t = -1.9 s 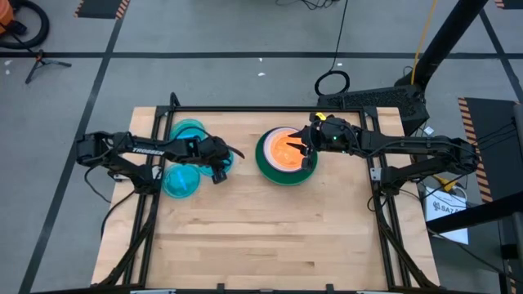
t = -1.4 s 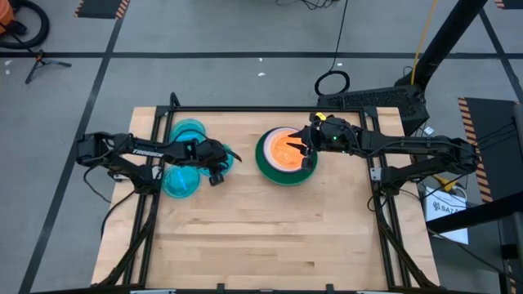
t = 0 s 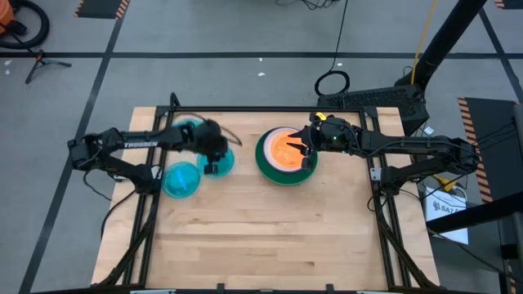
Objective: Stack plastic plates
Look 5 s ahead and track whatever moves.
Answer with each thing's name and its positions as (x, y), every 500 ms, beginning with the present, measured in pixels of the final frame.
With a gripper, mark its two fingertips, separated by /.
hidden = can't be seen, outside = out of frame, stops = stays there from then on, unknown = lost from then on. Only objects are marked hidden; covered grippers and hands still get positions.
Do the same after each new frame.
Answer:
translucent teal plate: (215, 161) (215, 161) (215, 161) (215, 161) (215, 161) (217, 161) (220, 162) (223, 163) (223, 160) stops
robot's left gripper: (226, 152)/(226, 157) (222, 139)/(222, 143) (221, 136)/(223, 145) (222, 140)/(224, 150) (223, 142)/(224, 151) (222, 145)/(223, 150) (220, 145)/(221, 147) (221, 146)/(221, 146) (220, 142)/(220, 142) stops

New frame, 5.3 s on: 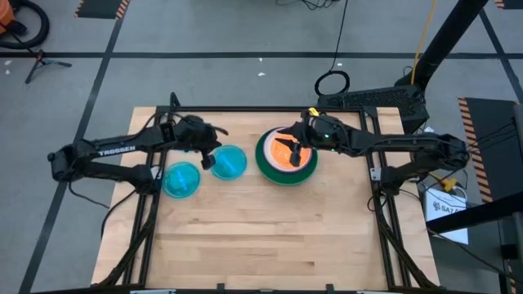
robot's left gripper: (221, 145)/(221, 145) (222, 160)/(222, 160) (222, 169)/(222, 170) (224, 175)/(224, 184) (225, 175)/(226, 185) (224, 172)/(224, 183) (223, 171)/(223, 181) stops
robot's right gripper: (276, 138)/(277, 132) (259, 143)/(261, 137) (259, 146)/(260, 140) (263, 149)/(264, 143) (273, 151)/(273, 145) (282, 160)/(282, 154) (279, 157)/(279, 151) (280, 158)/(280, 151) (279, 157)/(279, 151) (280, 156)/(279, 149) (282, 147)/(282, 141)

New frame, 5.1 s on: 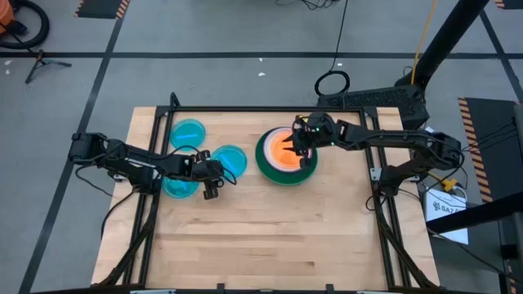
robot's left gripper: (219, 171)/(221, 181) (220, 170)/(222, 180) (220, 170)/(222, 180) (220, 170)/(222, 180) (220, 170)/(222, 180) (220, 173)/(222, 182) (221, 171)/(223, 181) (223, 172)/(224, 182) (224, 176)/(223, 183) (224, 180)/(223, 182) (224, 181)/(224, 181)

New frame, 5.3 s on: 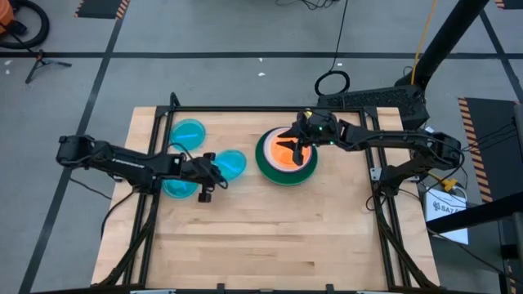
translucent teal plate: (228, 166) (229, 164) (231, 161) (231, 161) (233, 159) (234, 159) (234, 159) (239, 151) (250, 145) (263, 140) (276, 139)
robot's left gripper: (225, 181)/(225, 181) (226, 176)/(226, 176) (225, 176)/(225, 176) (225, 176)/(225, 176) (227, 174)/(227, 174) (227, 174)/(227, 174) (227, 174)/(227, 174) (230, 162)/(230, 163) (234, 157)/(234, 157) (252, 154)/(252, 154) (270, 156)/(270, 156)
robot's right gripper: (277, 142)/(277, 137) (266, 152)/(266, 145) (252, 159)/(251, 152) (240, 165)/(238, 156) (245, 167)/(243, 157) (245, 167)/(243, 159) (244, 164)/(243, 162) (250, 158)/(249, 154) (261, 155)/(259, 149) (276, 148)/(275, 141) (292, 154)/(291, 148)

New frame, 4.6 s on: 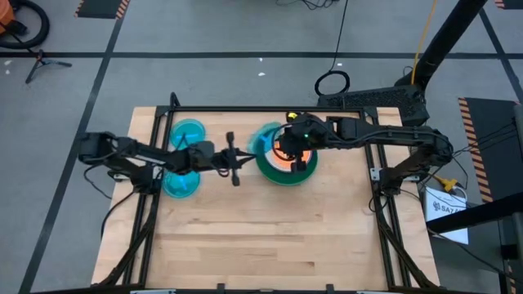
translucent teal plate: (266, 139) (279, 139) (285, 142) (287, 146) stops
robot's left gripper: (257, 155)/(257, 156) (273, 157)/(273, 157) (280, 155)/(281, 156) (278, 153)/(278, 157) (250, 143)/(250, 148) (208, 134)/(210, 138) (205, 132)/(208, 135) (201, 137)/(204, 139) (201, 137)/(204, 140) stops
robot's right gripper: (277, 148)/(276, 141) (296, 156)/(296, 149) (307, 159)/(308, 153) (303, 158)/(305, 152) (285, 158)/(286, 152) (276, 153)/(277, 147) (280, 149)/(281, 142) (289, 140)/(290, 133) stops

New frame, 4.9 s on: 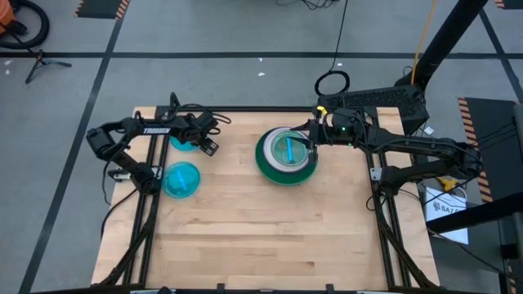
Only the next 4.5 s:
translucent teal plate: (187, 135) (190, 134) (192, 133) (201, 133) (224, 135) (254, 137) (271, 140) (279, 144) (282, 147) (289, 149)
robot's left gripper: (199, 138)/(206, 144) (202, 139)/(206, 141) (205, 139)/(205, 140) (210, 140)/(210, 140) (227, 149)/(227, 150) (250, 154)/(250, 154) (268, 157)/(268, 157) (275, 158)/(275, 159) (276, 159)/(276, 161) (276, 157)/(276, 163)

